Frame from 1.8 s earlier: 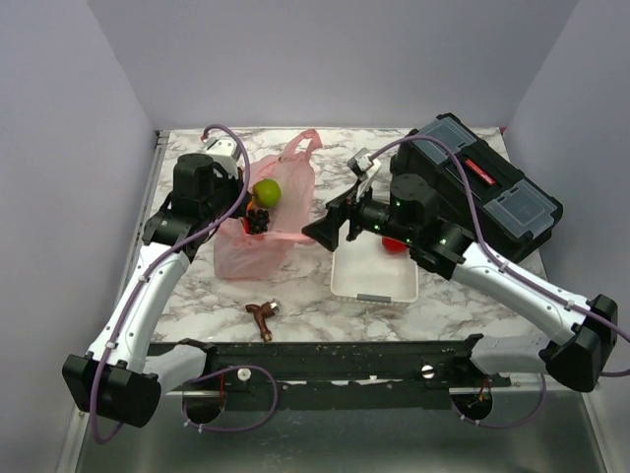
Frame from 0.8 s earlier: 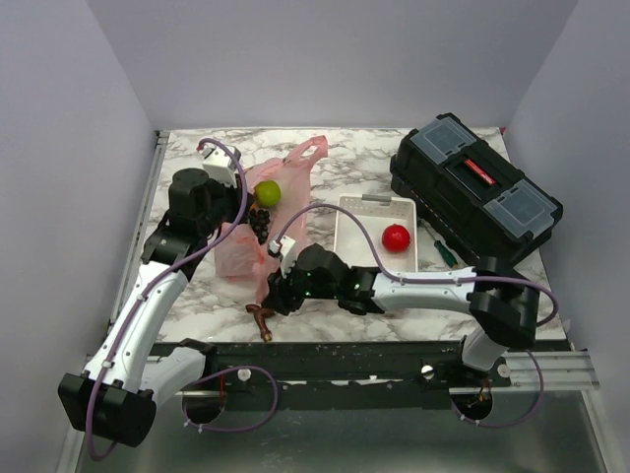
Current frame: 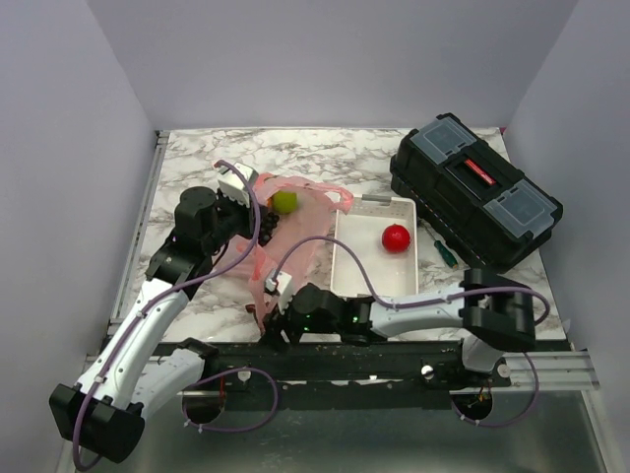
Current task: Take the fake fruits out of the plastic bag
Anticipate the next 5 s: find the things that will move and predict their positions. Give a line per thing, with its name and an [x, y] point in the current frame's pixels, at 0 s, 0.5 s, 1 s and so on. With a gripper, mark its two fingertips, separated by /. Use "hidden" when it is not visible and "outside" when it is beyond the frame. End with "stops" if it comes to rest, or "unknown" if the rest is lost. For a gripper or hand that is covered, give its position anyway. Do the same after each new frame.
pink plastic bag: [282, 235] [281, 238] [280, 238] [279, 240] [273, 253] [270, 257] [269, 257] [266, 257] stops
green lime: [285, 201] [285, 202] [286, 204] [287, 209] [286, 217] [281, 220] hidden hidden hidden hidden [286, 213]
robot's left gripper: [267, 206]/[267, 206] [264, 204]/[265, 204] [265, 204]/[265, 204] [260, 212]/[260, 212] [255, 221]/[255, 221] [252, 227]/[253, 227] [257, 226]/[257, 226] [261, 227]/[262, 227] [262, 228]/[263, 228] [261, 227]/[261, 227] [251, 222]/[251, 222]
robot's right gripper: [258, 341]/[269, 322] [285, 314]/[304, 287] [263, 276]/[284, 251] [235, 310]/[237, 307] [253, 309]/[269, 283] [255, 271]/[264, 265] [251, 249]/[263, 245] [249, 243]/[268, 237] [246, 240]/[264, 233] [252, 236]/[252, 236] [257, 235]/[257, 235]

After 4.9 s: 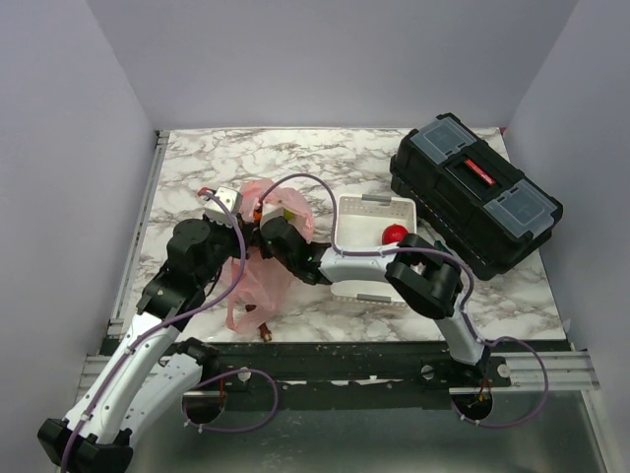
pink plastic bag: [267, 253] [267, 249] [269, 248] [271, 248] [271, 249] [274, 249] [274, 249] [275, 249] [282, 251] stops
dark grape bunch: hidden hidden [256, 255] [259, 234] [262, 212] [299, 209] [334, 224] [368, 239] [360, 235] stops
robot's right gripper: [257, 236]/[257, 236] [255, 241]/[255, 241] [252, 255]/[253, 255] [254, 228]/[254, 228] [267, 207]/[268, 206] [316, 203]/[317, 203] [392, 229]/[393, 229] [380, 237]/[381, 237] [351, 226]/[368, 226] [366, 219]/[394, 220] [323, 288]/[339, 272]

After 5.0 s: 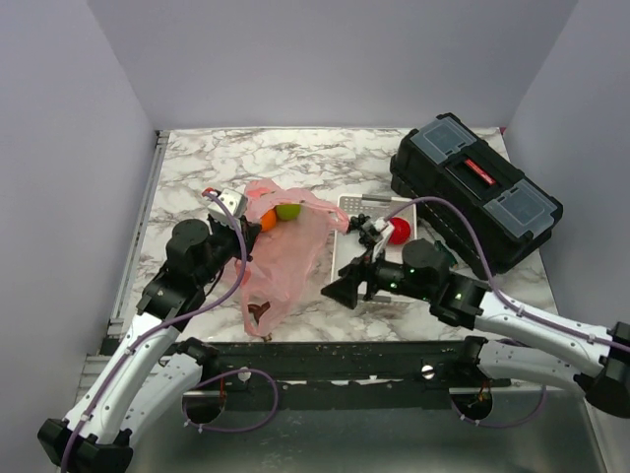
pink plastic bag: [282, 252] [282, 252] [281, 252] [274, 253] [269, 252] [269, 249] [270, 247] [272, 246] [276, 247] [269, 257] [259, 268]
robot's left gripper: [261, 224]/[261, 224] [261, 225]/[261, 225] [261, 225]/[261, 225] [262, 225]/[262, 225] [263, 225]/[263, 226] [260, 226]/[260, 226] [262, 227]/[262, 227] [262, 227]/[263, 227] [262, 227]/[262, 227] [246, 260]/[246, 260] [237, 264]/[238, 264]
robot's right gripper: [322, 289]/[337, 273] [267, 260]/[287, 248] [262, 226]/[281, 220] [249, 222]/[271, 214] [248, 219]/[269, 211] [246, 217]/[263, 211] [251, 220]/[255, 219] [262, 212]/[262, 212] [268, 222]/[270, 221] [221, 298]/[225, 294] [245, 273]/[257, 265]

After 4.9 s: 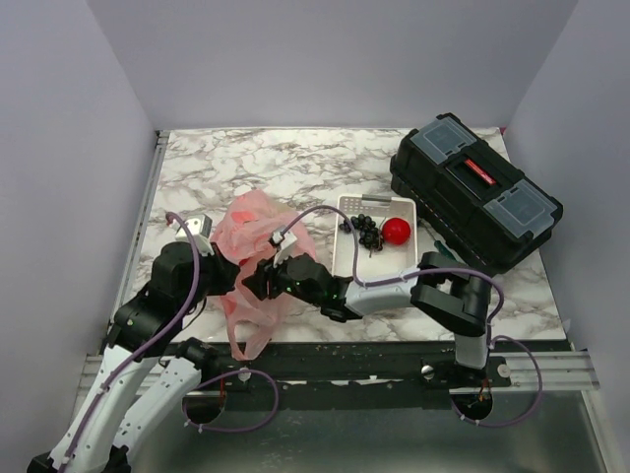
pink plastic bag: [259, 268] [257, 267] [254, 266] [257, 265] [269, 257] stops
red apple: hidden hidden hidden hidden [268, 245] [267, 247] [302, 262] [354, 253] [359, 250] [344, 249] [345, 249]
robot's left gripper: [238, 266]/[238, 266] [238, 256]/[239, 256] [242, 251]/[242, 251] [243, 254]/[243, 254] [244, 255]/[245, 255] [245, 250]/[245, 250] [243, 245]/[244, 245] [242, 242]/[242, 242] stops
robot's right gripper: [243, 280]/[254, 273] [231, 252]/[254, 239] [218, 254]/[244, 241] [228, 246]/[248, 239] [257, 239]/[277, 232] [260, 245]/[278, 236] [284, 265]/[301, 255] [361, 247]/[383, 244] [351, 243]/[371, 247] [338, 242]/[355, 249] [338, 238]/[359, 245]

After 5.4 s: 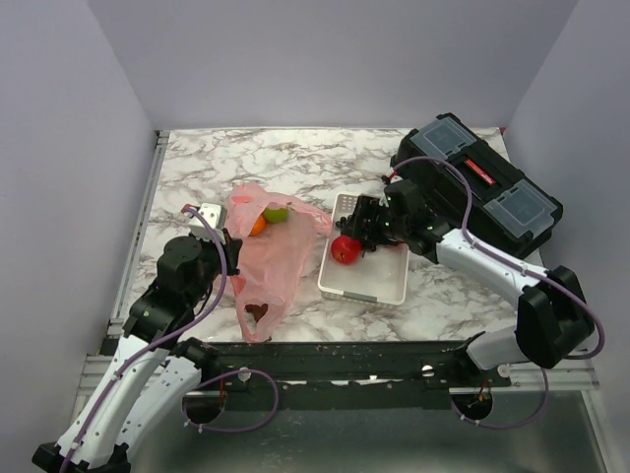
pink plastic bag: [272, 256] [272, 256] [272, 256] [272, 256] [268, 257] [263, 252] [263, 247] [265, 245] [266, 242] [265, 240] [264, 232]
robot's left gripper: [240, 239]/[240, 239] [241, 239]/[241, 239] [243, 240]/[243, 240] [246, 240]/[247, 240] [251, 241]/[251, 241] [254, 242]/[254, 242] [254, 242]/[254, 242] [254, 242]/[254, 242] [250, 240]/[250, 240] [251, 242]/[251, 242] [261, 245]/[262, 245]
robot's right gripper: [344, 232]/[369, 235] [330, 260]/[354, 253] [265, 281]/[284, 270] [256, 239]/[273, 234] [241, 234]/[259, 227] [226, 222]/[252, 212] [226, 231]/[250, 220] [243, 225]/[251, 222] [270, 213]/[272, 213] [263, 214]/[272, 211] [242, 204]/[270, 202]

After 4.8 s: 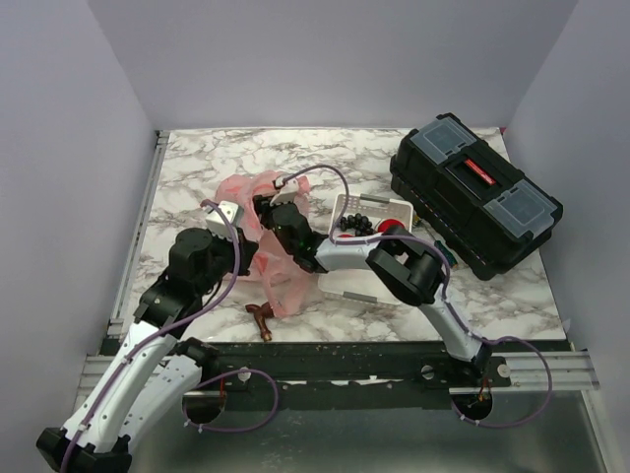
pink plastic bag: [265, 238] [263, 226] [262, 213] [266, 214] [271, 216] [275, 218] [271, 227] [264, 235] [258, 238] [254, 240] [252, 241]
robot's left gripper: [257, 244]/[257, 244] [264, 246]/[264, 246] [265, 247]/[265, 247] [256, 246]/[264, 248] [271, 261]/[295, 262] [286, 252]/[298, 249] [270, 262]/[270, 262] [261, 281]/[261, 281] [274, 268]/[275, 268] [285, 253]/[285, 253] [305, 262]/[306, 262]
robot's right gripper: [245, 205]/[266, 202] [238, 196]/[267, 197] [259, 187]/[273, 190] [274, 186]/[277, 186] [265, 193]/[271, 194] [265, 202]/[272, 202] [266, 220]/[279, 216] [245, 241]/[259, 233] [233, 251]/[246, 244] [222, 285]/[232, 275] [208, 279]/[218, 267]

